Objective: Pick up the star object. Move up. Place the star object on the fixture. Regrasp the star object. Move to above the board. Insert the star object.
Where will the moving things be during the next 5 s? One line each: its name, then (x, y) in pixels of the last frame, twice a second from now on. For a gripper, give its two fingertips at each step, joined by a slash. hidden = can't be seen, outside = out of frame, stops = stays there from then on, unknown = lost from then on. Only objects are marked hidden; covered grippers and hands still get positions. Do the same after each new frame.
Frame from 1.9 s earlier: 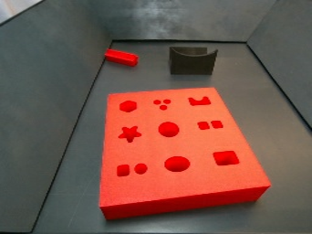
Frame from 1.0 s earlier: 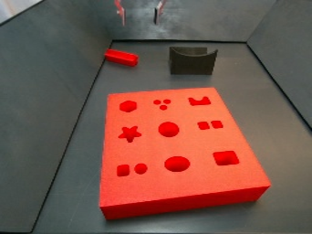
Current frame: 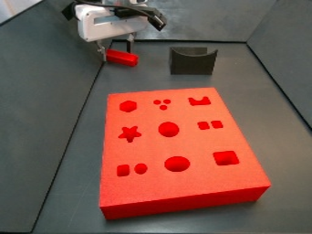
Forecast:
red star-shaped peg: (121, 58) (121, 58) (121, 59) (122, 57) (122, 47) (121, 33) (119, 16) (121, 4) (131, 5) (146, 10) (163, 12)
gripper: (129, 53)/(107, 59) (125, 60)/(112, 64) (124, 60)/(114, 63) (126, 60)/(116, 63) (126, 50)/(116, 53) (126, 36)/(115, 39) (124, 19)/(113, 21) (122, 1)/(110, 2) (138, 8)/(124, 9) (155, 13)/(141, 14) (172, 18)/(157, 18)

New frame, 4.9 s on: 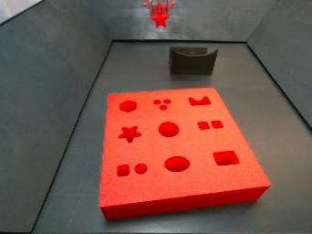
red star-shaped peg: (160, 15) (173, 2) (181, 1) (189, 1) (194, 8) (194, 25) (194, 43) (194, 49) stops
gripper: (168, 18)/(153, 18) (179, 6)/(165, 7) (189, 3)/(174, 3) (197, 3)/(182, 3) (201, 12)/(187, 12) (198, 39)/(185, 39) (198, 55)/(186, 55) (207, 53)/(180, 53) (212, 33)/(183, 34) (218, 12)/(186, 12) (225, 2)/outside

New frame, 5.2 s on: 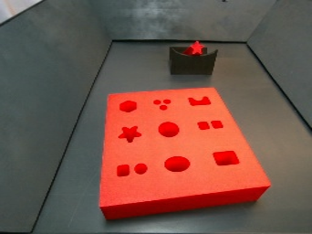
red star-shaped peg: (194, 50) (194, 50) (194, 50) (194, 50) (194, 50) (194, 50) (194, 50) (194, 50) (194, 50) (196, 44) (202, 26)
gripper: (224, 2)/outside (222, 2)/outside outside outside outside outside (209, 23)/(178, 21) (206, 42)/(178, 41) (206, 52)/(178, 53) (198, 52)/(186, 52) (211, 25)/(199, 24)

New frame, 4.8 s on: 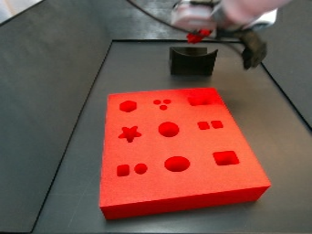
red star-shaped peg: (199, 34) (207, 13) (213, 0) hidden hidden hidden hidden hidden hidden (130, 71) (128, 99)
gripper: (206, 37)/(193, 37) (220, 7)/(207, 7) outside outside outside outside outside outside (146, 20)/(115, 18) (147, 67)/(121, 63) (143, 102)/(121, 96)

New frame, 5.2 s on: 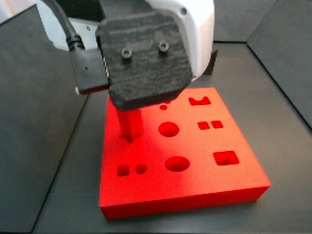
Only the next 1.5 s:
red star-shaped peg: (127, 107) (124, 114) (129, 128) (134, 134)
gripper: (141, 105)/(120, 99) (137, 112)/(116, 105) (142, 124)/(122, 116) (144, 131)/(125, 123)

